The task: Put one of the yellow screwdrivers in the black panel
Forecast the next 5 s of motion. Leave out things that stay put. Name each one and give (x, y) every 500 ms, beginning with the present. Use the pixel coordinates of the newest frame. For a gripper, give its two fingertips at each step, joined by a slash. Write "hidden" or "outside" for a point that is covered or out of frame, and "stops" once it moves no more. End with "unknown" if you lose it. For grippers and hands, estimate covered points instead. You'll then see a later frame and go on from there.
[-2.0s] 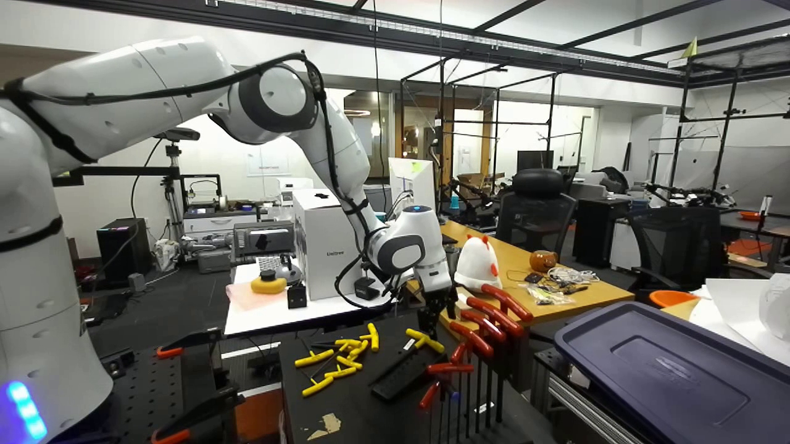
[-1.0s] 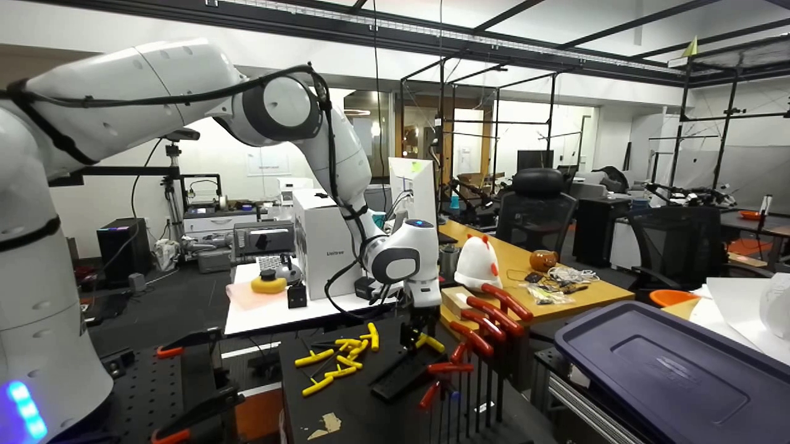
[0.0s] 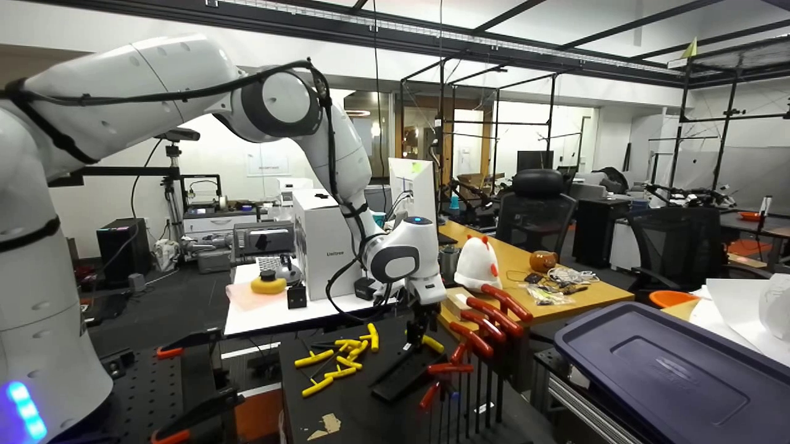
gripper: (421, 351)/(434, 331) (436, 336)/(447, 315) (423, 345)/(434, 324) (422, 346)/(433, 325) (420, 345)/(429, 323) (420, 345)/(429, 323) (422, 348)/(432, 326) (424, 351)/(434, 329) (424, 352)/(435, 330) stops

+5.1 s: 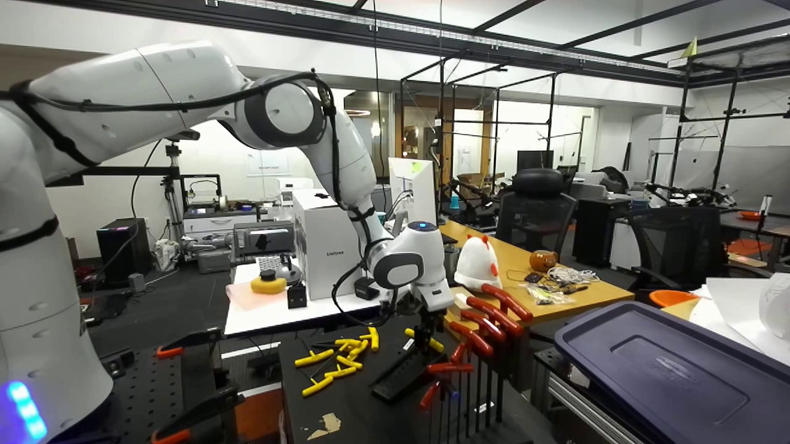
yellow T-handle screwdriver: (416, 347) (417, 347) (418, 349) (418, 349) (418, 346) (420, 339) (423, 331) (425, 321) (426, 313) (420, 309) (415, 305)
gripper: (428, 354)/(440, 332) (433, 353)/(439, 341) (436, 348)/(439, 342) (436, 348)/(439, 342) (436, 347)/(439, 341) (437, 337)/(440, 331) (441, 327)/(445, 321) (449, 316)/(452, 309) (444, 305)/(446, 297) (437, 298)/(439, 290) (431, 301)/(433, 293)

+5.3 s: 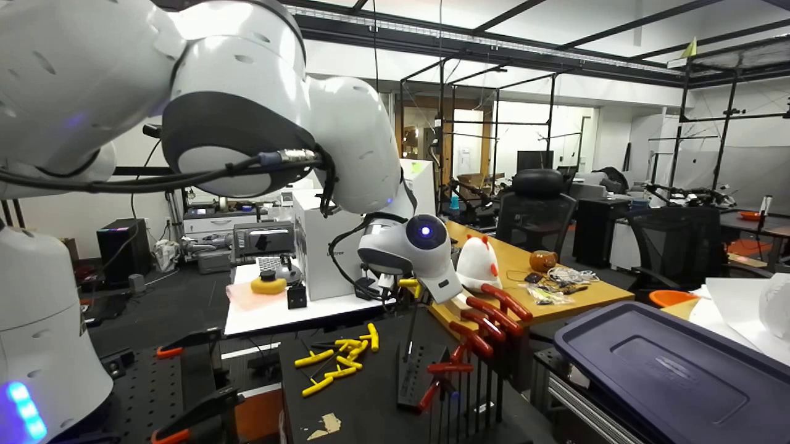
yellow T-handle screwdriver: (412, 302) (416, 300) (416, 302) (420, 301) (425, 294) (428, 289) (427, 292) (426, 299) (429, 303) (433, 306) (436, 309)
gripper: (433, 295)/(435, 287) (436, 292)/(438, 284) (433, 291)/(436, 283) (440, 282)/(443, 274) (446, 274)/(449, 265) (451, 268)/(453, 259) (450, 270)/(452, 261) (442, 283)/(445, 275) (448, 283)/(451, 275) (452, 286)/(455, 278) (452, 289)/(455, 281)

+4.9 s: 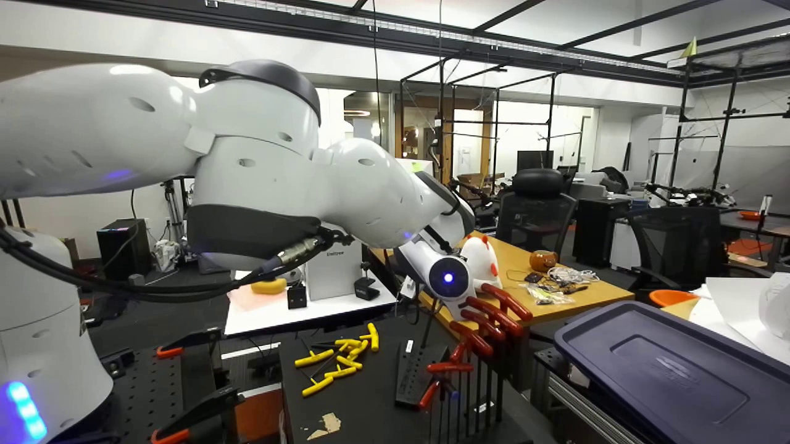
gripper: (452, 289)/(455, 281) (454, 289)/(457, 282) (457, 289)/(459, 281) (449, 288)/(451, 279) (446, 281)/(448, 272) (444, 278)/(446, 269) (437, 287)/(438, 279) (429, 283)/(430, 274) stops

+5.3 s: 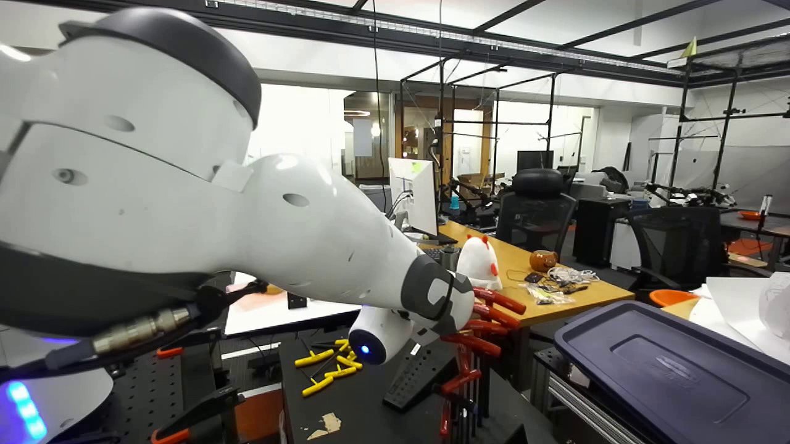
gripper: (433, 279)/(433, 271) (436, 280)/(436, 271) (441, 281)/(441, 272) (444, 286)/(444, 277) (453, 287)/(454, 279) (459, 287)/(459, 279) (455, 287)/(456, 278) (450, 289)/(451, 280) (445, 292)/(446, 283) (441, 289)/(443, 280) (438, 287)/(439, 278)

